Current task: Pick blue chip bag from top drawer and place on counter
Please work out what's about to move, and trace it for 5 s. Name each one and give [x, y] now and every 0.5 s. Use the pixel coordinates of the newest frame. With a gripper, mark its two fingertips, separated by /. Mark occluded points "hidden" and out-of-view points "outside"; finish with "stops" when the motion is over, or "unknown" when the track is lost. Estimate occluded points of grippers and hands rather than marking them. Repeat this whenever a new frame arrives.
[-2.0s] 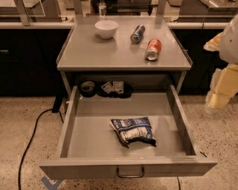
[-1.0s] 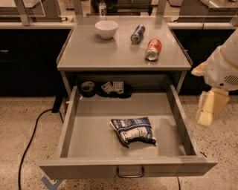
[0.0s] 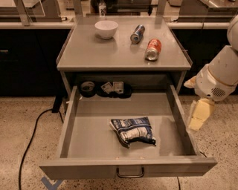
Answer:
robot gripper: [191, 131]/[184, 85] [177, 137]/[167, 92] [164, 144]/[153, 100] [154, 150]/[145, 106] [144, 151]/[136, 108] [142, 151]/[135, 109] [139, 151]/[134, 109] [138, 151]/[132, 112] [135, 150]/[131, 116] [134, 142]/[131, 125] [135, 134]/[134, 128]

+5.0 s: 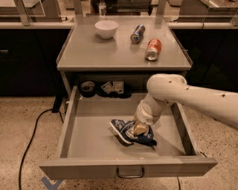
blue chip bag: [134, 132] [134, 120] [128, 101] [115, 79] [103, 64] [93, 55] [89, 53] [97, 53] [107, 55] [108, 55] [109, 55]
robot gripper: [135, 134]/[134, 128] [137, 121]/[135, 115] [133, 102]/[131, 96] [121, 82]/[119, 75] [107, 66]/[105, 59] [96, 57]/[94, 51] [92, 55]/[90, 49] [99, 55]/[98, 49] [107, 56]/[107, 51] [108, 57]/[108, 52] [110, 58]/[109, 52]

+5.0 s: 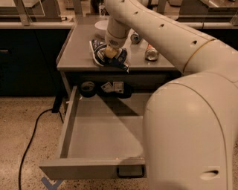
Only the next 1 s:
robot gripper: [110, 58]/[109, 52] [109, 60]/[109, 51] [109, 65]/[109, 47]

